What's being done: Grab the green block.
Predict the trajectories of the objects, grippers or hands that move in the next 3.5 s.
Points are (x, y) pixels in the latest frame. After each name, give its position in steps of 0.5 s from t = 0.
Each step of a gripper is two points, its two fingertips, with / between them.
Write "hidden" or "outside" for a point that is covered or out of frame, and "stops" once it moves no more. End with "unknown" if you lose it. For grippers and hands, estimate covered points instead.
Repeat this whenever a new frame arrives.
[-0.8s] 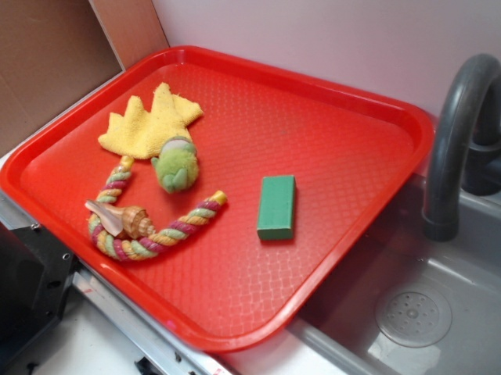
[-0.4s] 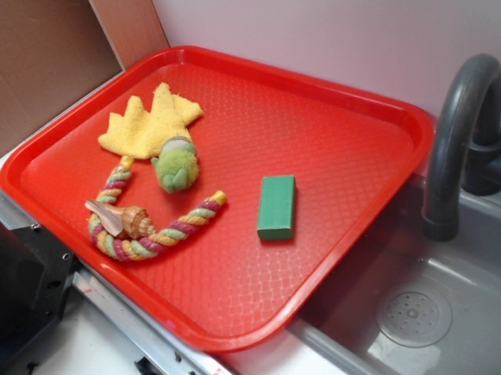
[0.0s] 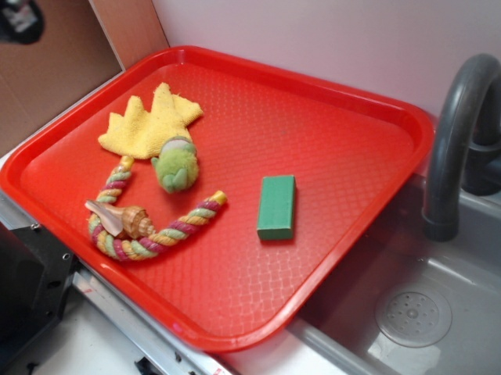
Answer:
green block: (276, 207) (276, 207) (276, 207) (276, 207) (278, 208) (277, 206) (240, 195) (162, 85)
robot's right gripper: outside/(29, 37) (98, 84)/(168, 74) (191, 136)/(262, 124) (235, 174)/(304, 166) (259, 202)/(326, 198) (276, 206)/(329, 205) (244, 178)/(291, 182) (161, 56)/(198, 60)

